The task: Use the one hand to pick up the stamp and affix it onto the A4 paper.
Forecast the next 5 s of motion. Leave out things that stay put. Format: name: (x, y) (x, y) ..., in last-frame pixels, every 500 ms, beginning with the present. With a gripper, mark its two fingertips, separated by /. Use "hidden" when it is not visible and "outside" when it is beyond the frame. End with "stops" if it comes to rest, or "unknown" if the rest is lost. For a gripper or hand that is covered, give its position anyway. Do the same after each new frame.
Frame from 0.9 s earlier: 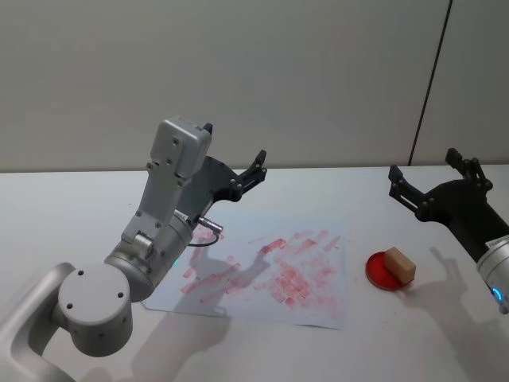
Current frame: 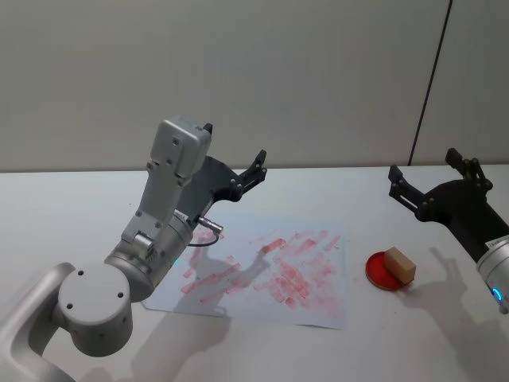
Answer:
wooden block stamp: (399, 266) (399, 266) (399, 266) (399, 266) (399, 266) (399, 266) (399, 266) (396, 261) (387, 241) (372, 229) (340, 250)
right gripper: (394, 167)/(451, 150) (397, 169)/(453, 154) (405, 201)/(460, 185) (396, 236)/(447, 217) (383, 260)/(431, 237) (375, 268)/(422, 245) (377, 267)/(412, 249) (383, 260)/(402, 249) (375, 240)/(393, 230) (362, 228)/(379, 219) (329, 249)/(346, 240)

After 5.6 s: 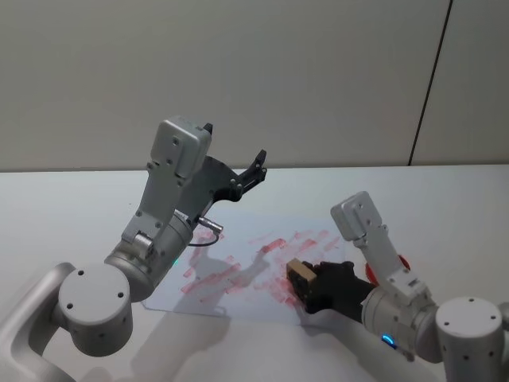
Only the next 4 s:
wooden block stamp: (301, 275) (302, 281) (307, 257) (347, 229) (384, 234) (390, 243) (389, 250) (388, 257) (387, 261)
right gripper: (290, 274)/(307, 265) (293, 279)/(309, 271) (297, 255)/(314, 248) (337, 227)/(354, 220) (373, 232)/(390, 226) (380, 241)/(397, 235) (379, 247)/(397, 240) (376, 251)/(400, 240) (374, 253)/(402, 240)

